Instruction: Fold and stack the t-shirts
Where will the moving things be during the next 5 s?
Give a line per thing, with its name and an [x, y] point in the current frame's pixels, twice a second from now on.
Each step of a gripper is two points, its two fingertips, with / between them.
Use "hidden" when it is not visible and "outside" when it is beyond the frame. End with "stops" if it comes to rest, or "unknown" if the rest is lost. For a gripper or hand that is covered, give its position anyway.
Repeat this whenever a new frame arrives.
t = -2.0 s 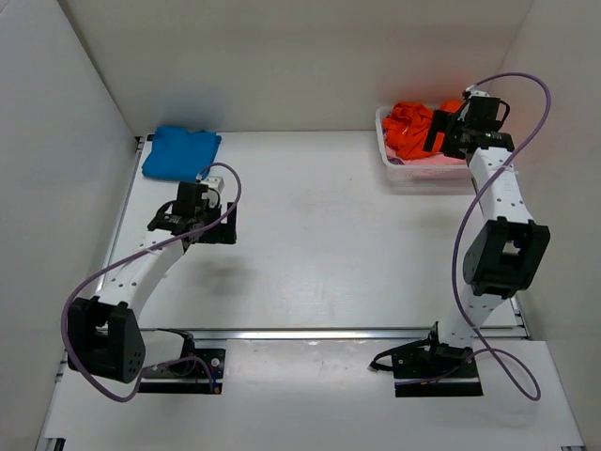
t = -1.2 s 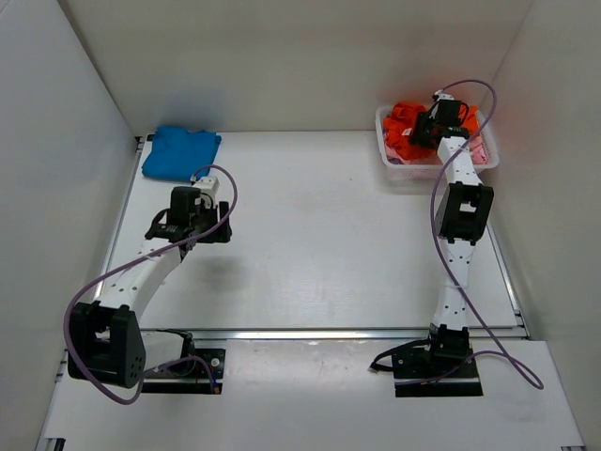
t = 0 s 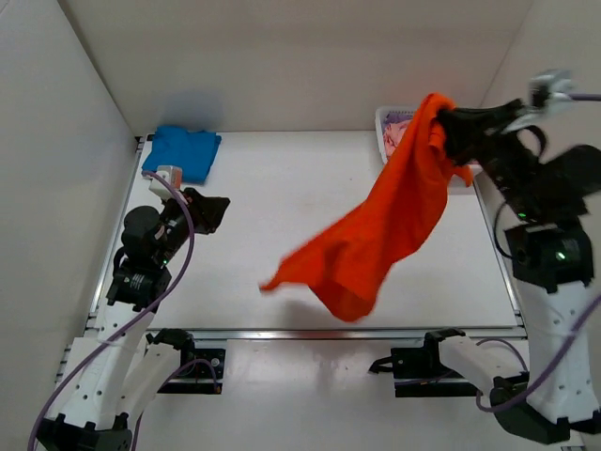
orange t-shirt: [385, 222] [350, 273] [346, 269] [346, 269] [344, 269] [335, 270] [332, 268] [332, 268] [332, 268] [322, 269] [321, 271]
robot's left gripper: [222, 197]/[228, 198] [228, 218]/[236, 218] [261, 241]/[270, 241] [249, 236]/[258, 236] [240, 236]/[249, 235] [211, 228]/[223, 224] [252, 252]/[268, 252] [250, 250]/[267, 251] [270, 252]/[270, 252] [204, 235]/[204, 235] [199, 249]/[199, 249]
robot's right gripper: [423, 106]/[429, 104] [291, 202]/[313, 193] [346, 211]/[363, 210] [334, 227]/[350, 230] [331, 214]/[333, 215] [278, 282]/[288, 276] [351, 247]/[366, 247] [364, 256]/[380, 258] [370, 267]/[383, 269] [362, 221]/[364, 221] [365, 249]/[368, 249]

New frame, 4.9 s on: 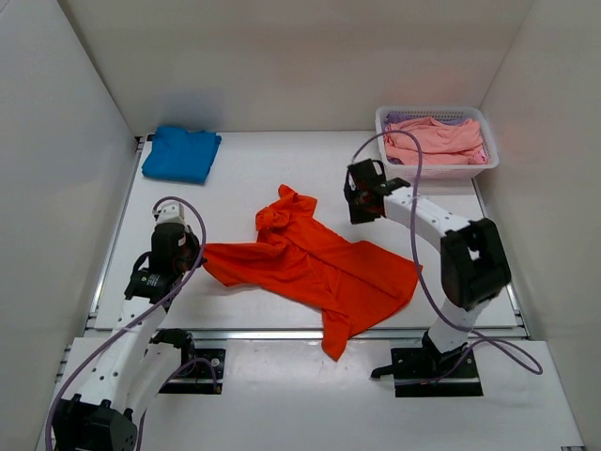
orange t-shirt: [321, 271] [318, 271] [292, 225] [289, 221] [293, 225] [293, 226] [292, 224] [280, 197] [280, 205] [283, 230] [255, 135]
robot's left gripper: [199, 248]/[199, 248] [200, 251]/[200, 251] [201, 250]/[201, 250] [201, 250]/[201, 250] [182, 229]/[182, 229] [182, 235]/[182, 235] [186, 239]/[186, 239] [189, 151]/[189, 151] [139, 100]/[139, 100] [187, 115]/[187, 115] [160, 68]/[160, 68]
robot's right gripper: [355, 222]/[358, 221] [367, 279]/[370, 279] [330, 202]/[333, 202] [347, 213]/[357, 211] [368, 261]/[384, 265] [353, 260]/[373, 272] [351, 269]/[354, 271] [365, 166]/[368, 167] [426, 138]/[429, 138] [378, 154]/[380, 154] [384, 109]/[386, 110]

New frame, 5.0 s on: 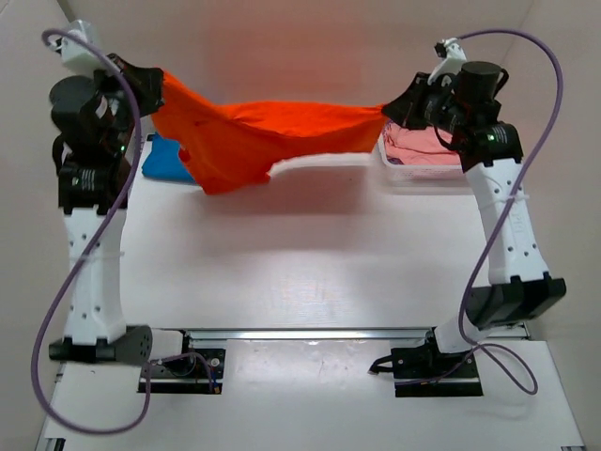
orange t-shirt: [255, 134] [253, 176] [274, 215] [297, 227] [297, 225] [297, 225] [297, 225] [297, 225] [293, 228] [296, 237] [296, 219]
robot's left gripper: [160, 68]/[160, 68] [147, 86]/[147, 86] [166, 73]/[166, 73] [200, 109]/[214, 103] [205, 187]/[221, 181] [235, 289]/[250, 286] [228, 310]/[244, 305] [240, 298]/[240, 298] [229, 294]/[229, 294] [217, 286]/[217, 286] [211, 235]/[211, 235]
robot's right gripper: [384, 110]/[387, 110] [399, 159]/[403, 159] [412, 125]/[415, 125] [382, 107]/[399, 114] [390, 166]/[409, 170] [392, 231]/[411, 235] [397, 232]/[418, 238] [404, 248]/[409, 250] [402, 264]/[405, 265] [405, 279]/[408, 280] [404, 244]/[406, 245]

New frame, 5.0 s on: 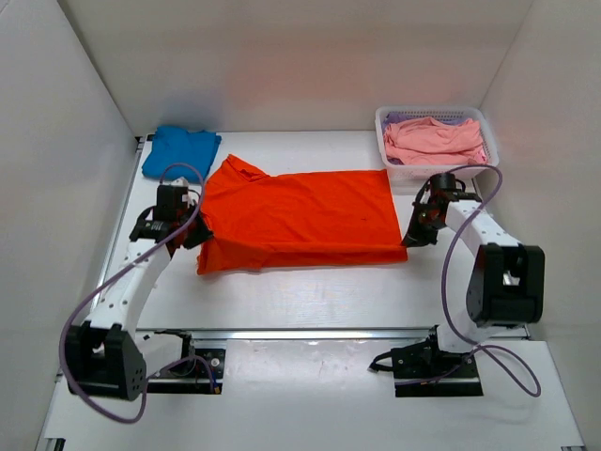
orange t-shirt: [296, 219] [295, 216] [295, 217] [293, 223] [294, 236] [295, 240] [295, 240] [296, 240] [296, 240] [296, 240] [298, 250]
robot's left gripper: [211, 235]/[211, 235] [206, 217]/[215, 212] [219, 247]/[228, 244] [225, 265]/[228, 265] [209, 243]/[221, 242] [212, 188]/[229, 185] [224, 169]/[240, 167] [239, 177]/[239, 177] [236, 187]/[236, 187] [225, 186]/[225, 186] [215, 222]/[215, 222]
robot's right gripper: [404, 244]/[406, 245] [392, 206]/[411, 212] [383, 236]/[388, 237] [385, 259]/[388, 260] [399, 265]/[403, 266] [389, 222]/[408, 229] [390, 210]/[407, 219] [391, 204]/[408, 213] [394, 198]/[397, 200] [395, 193]/[397, 194] [402, 211]/[404, 212]

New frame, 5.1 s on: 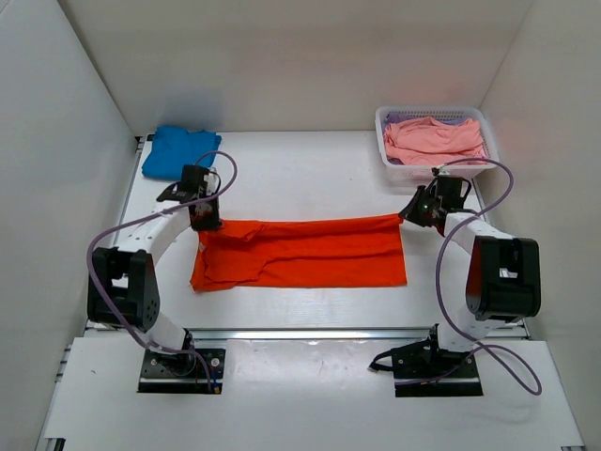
orange t-shirt: [299, 253] [297, 256] [297, 256] [297, 255] [295, 241] [290, 236] [288, 234] [288, 234] [288, 234] [287, 243] [286, 234]
robot's left gripper: [215, 227]/[215, 227] [211, 242]/[211, 242] [212, 245]/[221, 244] [232, 253]/[239, 252] [276, 176]/[277, 176] [284, 172]/[286, 172] [274, 154]/[284, 151] [248, 301]/[262, 300] [259, 309]/[272, 308] [262, 315]/[262, 315] [255, 301]/[255, 301]
robot's right gripper: [401, 213]/[404, 214] [401, 231]/[404, 232] [404, 225]/[411, 228] [378, 235]/[381, 236] [339, 281]/[342, 282] [305, 288]/[307, 289] [301, 269]/[309, 267] [343, 297]/[358, 299] [325, 306]/[337, 308] [325, 315]/[327, 315] [322, 311]/[325, 311]

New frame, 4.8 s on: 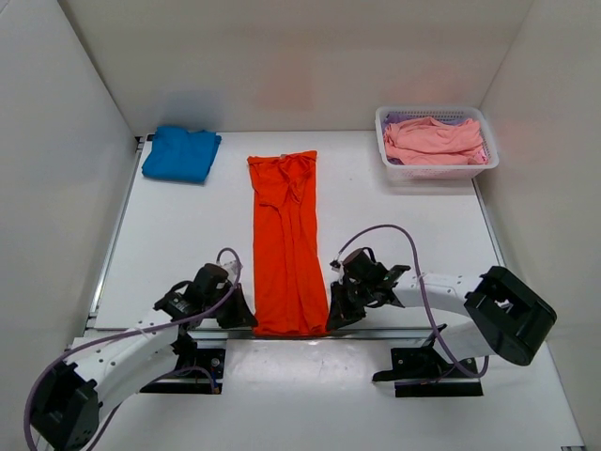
orange t-shirt: [286, 246] [285, 218] [285, 211] [286, 220] [291, 243] [297, 242] [300, 221] [300, 221] [302, 221] [270, 187] [217, 150]
robot's left gripper: [256, 322]/[256, 322] [251, 227]/[256, 225] [239, 251]/[254, 245] [256, 258]/[256, 258] [251, 298]/[251, 298] [255, 264]/[255, 264] [261, 178]/[271, 173] [258, 213]/[275, 207] [282, 213]/[282, 213] [254, 171]/[255, 171] [203, 125]/[204, 125]
robot's right gripper: [326, 327]/[329, 327] [312, 221]/[319, 223] [322, 255]/[340, 259] [313, 260]/[315, 261] [319, 313]/[321, 313] [326, 270]/[328, 270] [339, 183]/[352, 189] [342, 211]/[353, 214] [353, 211]/[363, 215] [354, 201]/[363, 205] [340, 191]/[347, 194]

